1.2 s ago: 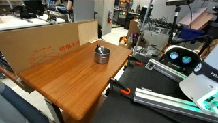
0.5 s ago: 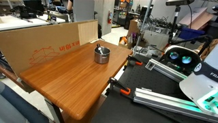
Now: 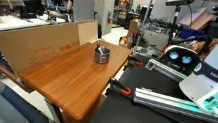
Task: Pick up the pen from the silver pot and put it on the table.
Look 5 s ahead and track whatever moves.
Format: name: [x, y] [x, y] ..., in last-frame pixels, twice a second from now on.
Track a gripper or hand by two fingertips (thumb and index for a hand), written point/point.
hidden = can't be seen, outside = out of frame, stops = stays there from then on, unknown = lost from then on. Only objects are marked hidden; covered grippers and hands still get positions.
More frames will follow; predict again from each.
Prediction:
white marker with black cap: [101, 52] [101, 52] [101, 52] [101, 52] [101, 52] [101, 52] [101, 52] [101, 52] [101, 52] [102, 52] [101, 46]
white VR controller: hidden hidden [206, 1] [204, 9] [200, 19] [199, 24] [198, 29] [197, 33] [196, 35] [196, 31] [198, 21]
human hand: outside outside [206, 1]/[202, 1] [204, 8]/[198, 10] [201, 18]/[194, 22] [200, 23]/[193, 27] [199, 28]/[192, 32] [198, 32]/[190, 36] [197, 33]/[189, 37] [197, 29]/[190, 33] [198, 20]/[191, 24]
gripper: outside outside outside [134, 4]/outside [119, 25]/[112, 24] [115, 38]/[107, 39] [109, 42]/[101, 44] [106, 46]/[97, 48] [103, 47]/[98, 49] [101, 47]/[99, 48] [100, 42]/[98, 42]

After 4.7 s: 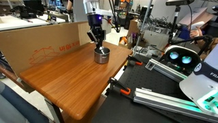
white marker with black cap: [103, 51] [100, 42] [93, 28] [92, 34] [92, 49] [91, 62] [90, 65] [88, 67] [86, 69] stops
white VR controller: [197, 29] [199, 17] [197, 14] [191, 23] [192, 31] [192, 38] [192, 40] [192, 42] [196, 29] [201, 17] [206, 14]
human hand: [197, 28]/[190, 31] [198, 16]/[191, 20] [197, 12]/[190, 16] [192, 22]/[185, 27] [193, 31]/[186, 35] [193, 38]/[186, 43] [193, 40]/[186, 44] [193, 40]/[186, 44] [196, 29]/[188, 30] [200, 18]/[192, 19] [205, 14]/[198, 17]
gripper: [101, 47]/[99, 48] [99, 36]/[97, 37] [94, 20]/[91, 19] [92, 28]/[89, 27] [90, 46]/[87, 47] [89, 57]/[86, 58] [84, 63]/[81, 65] [84, 62]/[79, 66] [84, 58]/[74, 65] [76, 47]/[63, 53] [82, 32]/[69, 35]

